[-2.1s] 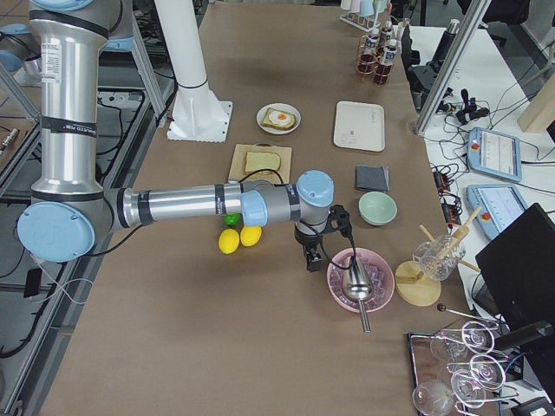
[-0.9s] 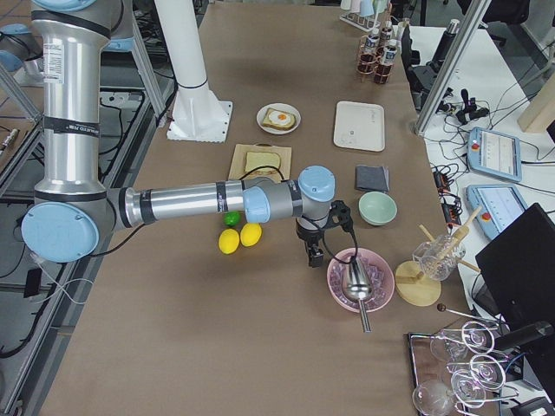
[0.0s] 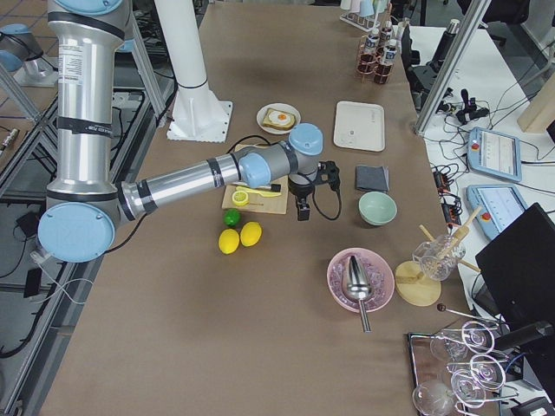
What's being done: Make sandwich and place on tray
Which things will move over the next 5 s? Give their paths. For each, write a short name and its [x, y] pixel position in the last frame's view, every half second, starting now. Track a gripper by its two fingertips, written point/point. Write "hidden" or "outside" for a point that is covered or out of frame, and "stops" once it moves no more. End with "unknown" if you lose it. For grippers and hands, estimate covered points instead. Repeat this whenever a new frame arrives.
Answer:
plain bread slice: hidden [263, 162] [263, 162] [263, 162] [263, 160] [269, 142] [274, 124] [277, 120] [280, 116] stops
robot's left gripper: outside outside outside outside outside outside outside outside outside outside [303, 15]/[303, 21]
robot's right gripper: [296, 195]/[301, 219] [279, 159]/[279, 181] [266, 157]/[265, 177] [261, 160]/[259, 176] [260, 164]/[259, 172] [263, 151]/[263, 153] [269, 124]/[268, 125] [272, 111]/[272, 112] [278, 110]/[278, 111] [279, 107]/[275, 117] [279, 103]/[272, 121]

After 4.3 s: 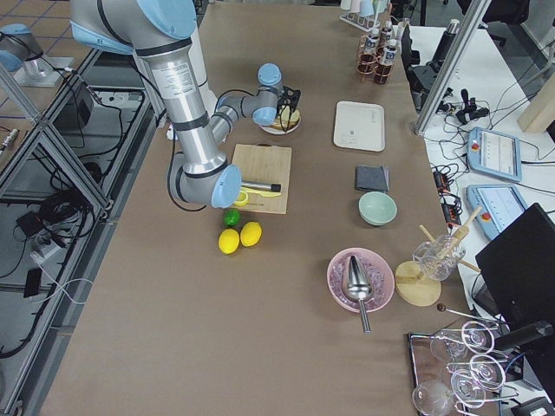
plain bread slice: [283, 114] [283, 114] [283, 114] [283, 114] [283, 114] [283, 114] [283, 114] [284, 113] [290, 112] [316, 106] [343, 106]
round white plate: [278, 119] [278, 119] [278, 119] [278, 119] [278, 119] [278, 119] [278, 119] [280, 119] [286, 118] [312, 112] [338, 112]
bread slice with fried egg: [279, 119] [279, 119] [279, 119] [279, 119] [279, 119] [279, 119] [279, 119] [280, 119] [286, 118] [313, 113] [339, 113]
robot's left gripper: outside [303, 7]/[302, 14] [301, 35]/[301, 41] [293, 69]/[292, 76] [287, 89]/[286, 95] [284, 98]/[282, 103] [281, 103]/[279, 107] [279, 107]/[279, 108] [285, 104]/[285, 105] [306, 97]/[306, 97] [337, 97]/[337, 98]
robot's right gripper: [279, 110]/[277, 114] [277, 102]/[271, 119] [286, 112]/[280, 131] [292, 142]/[287, 163] [284, 178]/[283, 201] [282, 200]/[283, 225] [284, 208]/[285, 232] stops

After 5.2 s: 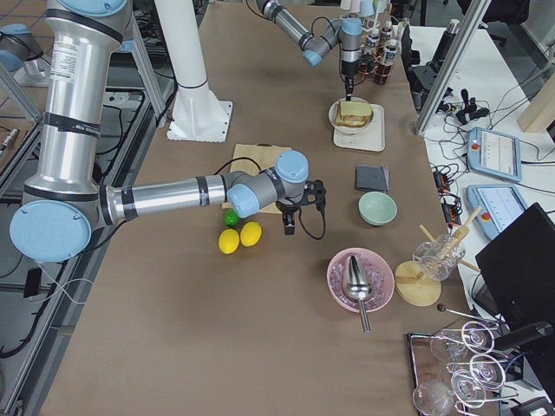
round white plate: [350, 115] [356, 120] stops
robot's left gripper: [347, 101]/[347, 101] [353, 107]/[353, 107] [354, 107]/[355, 110] [347, 88]/[349, 95] [330, 62]/[331, 67] [316, 26]/[312, 33] outside/[307, 7] outside outside outside outside
robot's right gripper: [285, 205]/[287, 230] [285, 205]/[288, 230] [286, 205]/[288, 229] [286, 204]/[289, 229] [287, 204]/[290, 229] [290, 212]/[293, 237] [297, 228]/[301, 254] [301, 242]/[308, 269] [301, 247]/[308, 274] [308, 242]/[314, 269] [308, 242]/[315, 269]

